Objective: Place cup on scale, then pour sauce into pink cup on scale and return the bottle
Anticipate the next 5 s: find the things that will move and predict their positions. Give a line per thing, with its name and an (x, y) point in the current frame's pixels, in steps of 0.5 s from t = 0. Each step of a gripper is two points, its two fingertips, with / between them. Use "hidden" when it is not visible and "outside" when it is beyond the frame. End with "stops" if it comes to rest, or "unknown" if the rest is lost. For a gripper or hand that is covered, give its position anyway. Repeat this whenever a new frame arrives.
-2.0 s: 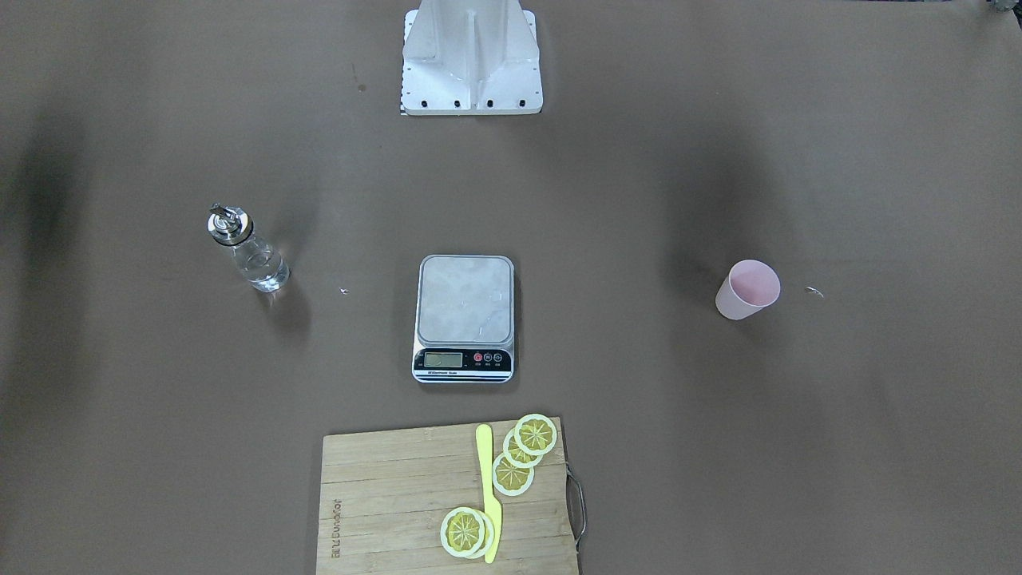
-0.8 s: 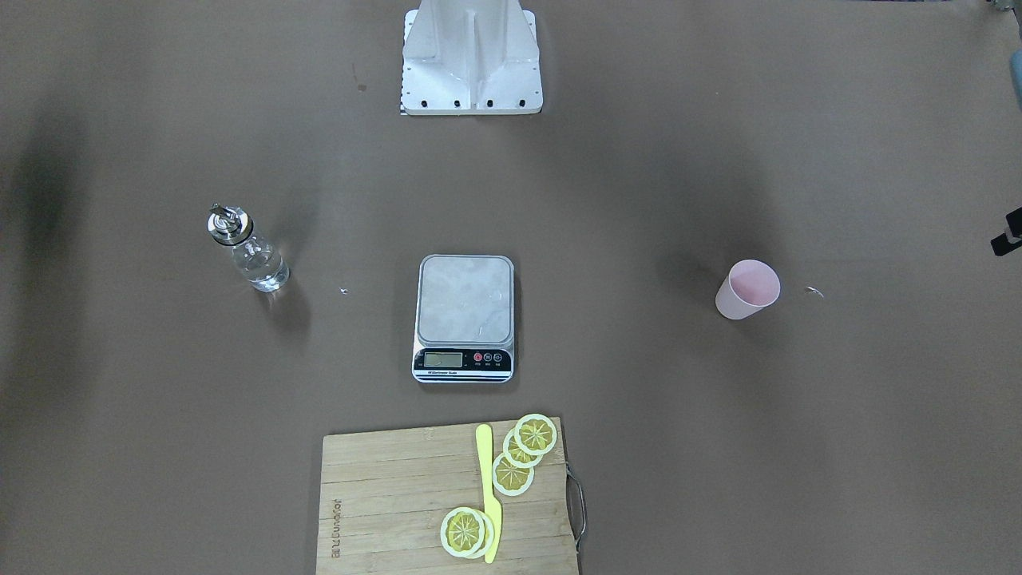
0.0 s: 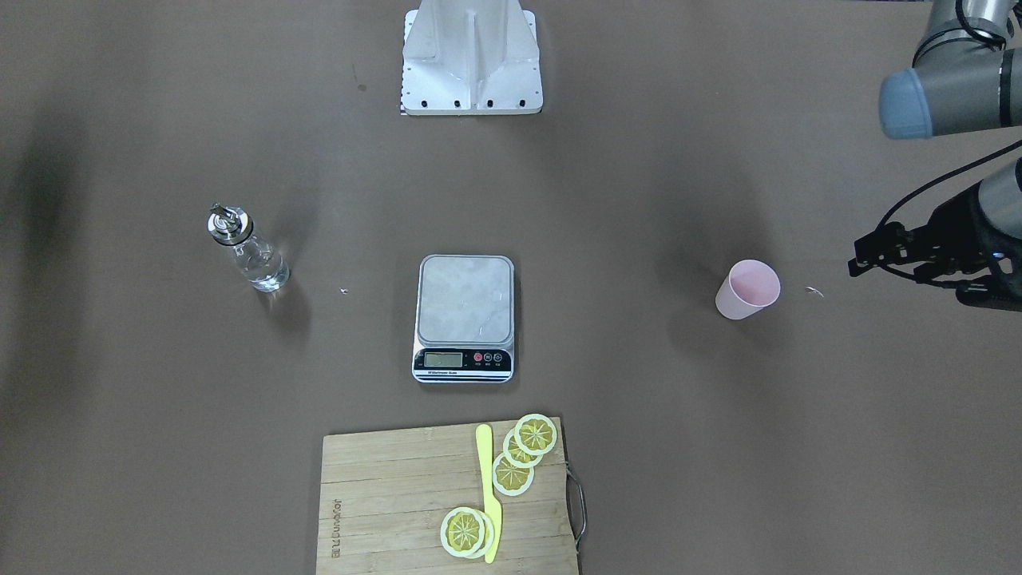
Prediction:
pink cup: (747, 289) (747, 289) (747, 289) (747, 289) (747, 289) (747, 289) (747, 289) (747, 289) (744, 287) (732, 288) (702, 293)
robot's left gripper: (918, 277)/(856, 269) (874, 277)/(817, 271) (844, 274)/(788, 271) (816, 272)/(762, 273) (800, 276)/(759, 277) (798, 282)/(762, 283) (787, 283)/(755, 283) (781, 283)/(754, 284) (772, 283)/(756, 283) (763, 282)/(761, 282) (736, 286)/(734, 286)

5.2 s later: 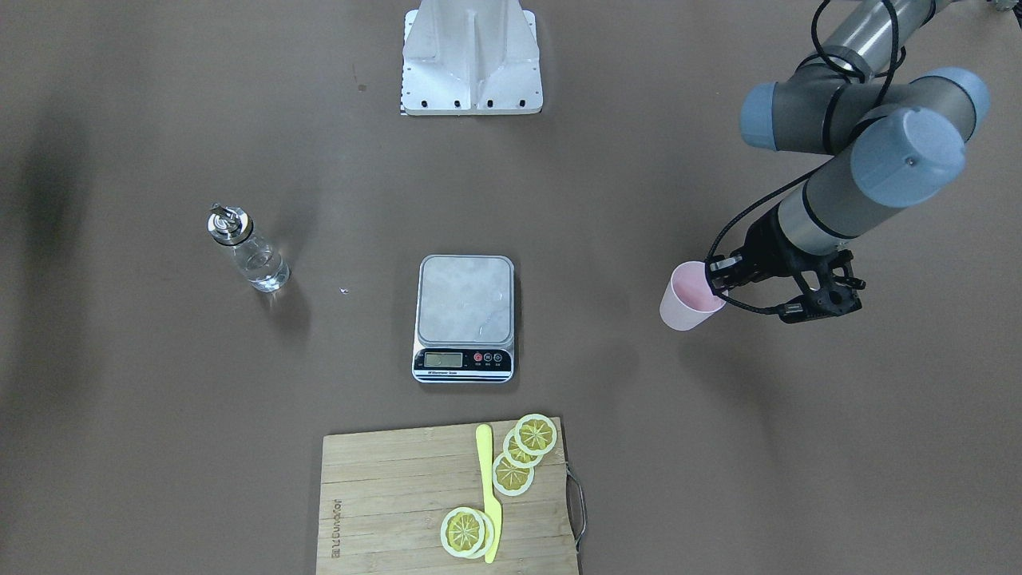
pink cup: (691, 295) (629, 285) (567, 275) (535, 275) (502, 276) (469, 276) stops
robot's left gripper: (720, 287)/(718, 288) (653, 279)/(651, 280) (594, 262)/(592, 263) (549, 250)/(547, 251) (517, 256)/(515, 257) (498, 264)/(496, 264) (488, 267)/(486, 267) (489, 266)/(484, 266) (507, 271)/(475, 273) (542, 258)/(483, 259) (593, 246)/(532, 244)

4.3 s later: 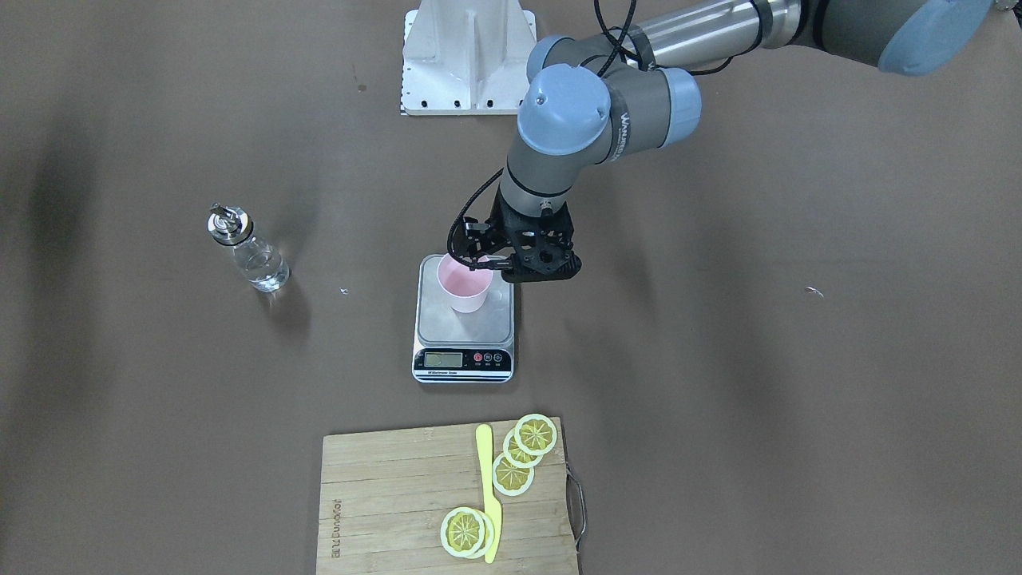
robot's left gripper: (531, 261)/(474, 264) (571, 250)/(512, 250) (655, 240)/(594, 235) (770, 239)/(709, 231) (836, 234)/(775, 225) (850, 226)/(790, 217) stops
robot's right gripper: outside outside outside outside outside outside (62, 219)/outside (126, 226)/(66, 264) (195, 223)/(140, 259) (265, 209)/(218, 245) (272, 213)/(225, 248)

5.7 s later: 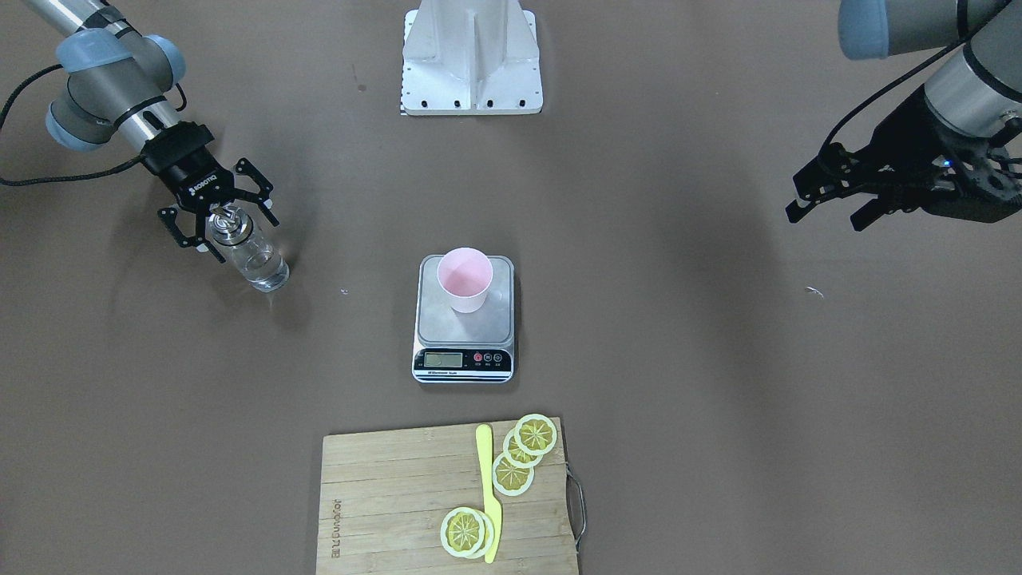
robot's right gripper: (277, 228)/(228, 261) (286, 239)/(238, 272) (287, 241)/(239, 274) (289, 241)/(243, 273) (283, 243)/(238, 275) (286, 247)/(242, 279) (286, 250)/(240, 281) (290, 254)/(247, 284) stops

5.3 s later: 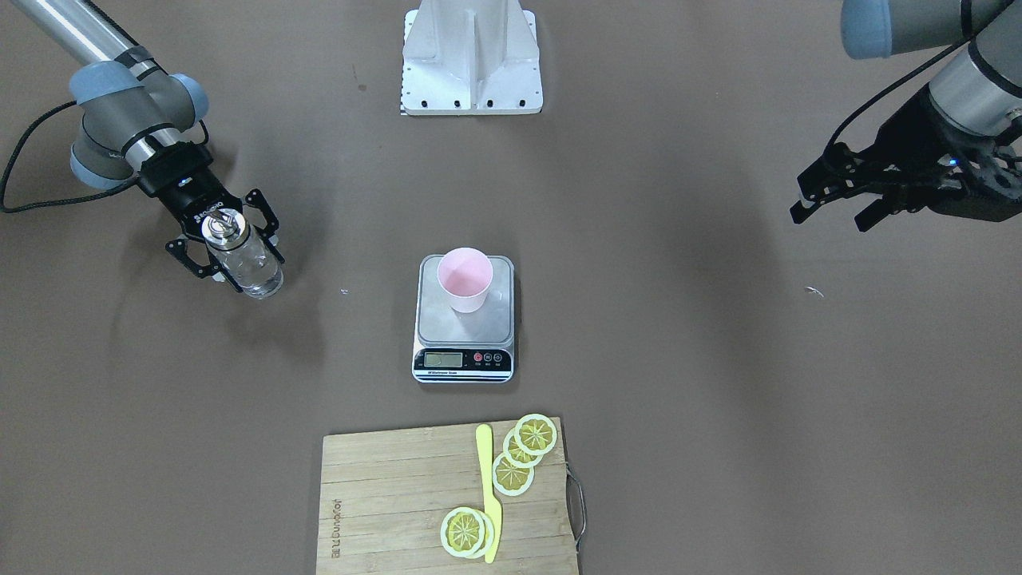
glass bottle with metal spout: (244, 256) (235, 265) (227, 274) (273, 264) (299, 259) (314, 257) (329, 255) (340, 260) (346, 269) stops
robot's left gripper: (855, 226)/(795, 217) (903, 230)/(841, 218) (976, 232)/(912, 216) (1006, 231)/(942, 215) (1009, 227)/(946, 212) stops
robot's right gripper: (282, 264)/(245, 289) (261, 282)/(219, 307) (260, 292)/(213, 314) (291, 290)/(248, 305) (329, 269)/(295, 278) (324, 267)/(295, 274) (326, 268)/(302, 273) (335, 280)/(315, 286) (342, 293)/(324, 299) (338, 298)/(323, 303) (330, 298)/(318, 302)

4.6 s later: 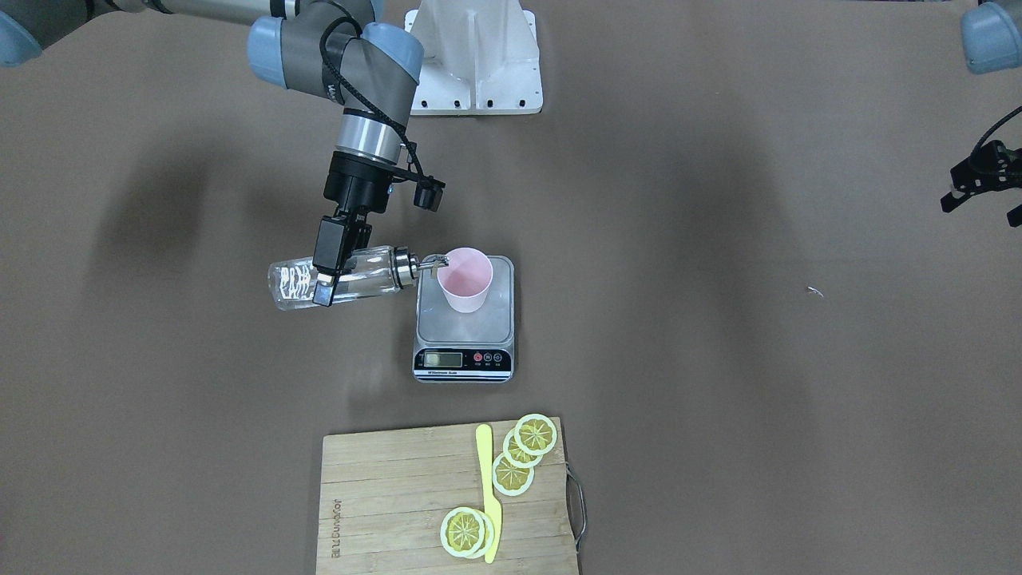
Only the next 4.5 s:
glass bottle with metal spout: (348, 276) (345, 277) (342, 278) (346, 277) (350, 275) (343, 272) (326, 268) (310, 263) (278, 263) (228, 270)
robot's left gripper: (1009, 222)/(947, 208) (1009, 222)/(947, 208) (1009, 222)/(947, 208) (1009, 222)/(947, 208) (1009, 222)/(947, 208) (1013, 222)/(950, 208) (1019, 223)/(956, 209) (1020, 225)/(956, 210) (1020, 229)/(956, 214) outside/(957, 221)
robot's right gripper: (336, 298)/(322, 303) (329, 298)/(317, 302) (327, 298)/(316, 302) (333, 300)/(324, 303) (336, 298)/(327, 301) (341, 290)/(328, 292) (348, 274)/(323, 278) (352, 277)/(313, 287) (303, 282)/(252, 297) (263, 281)/(213, 299)

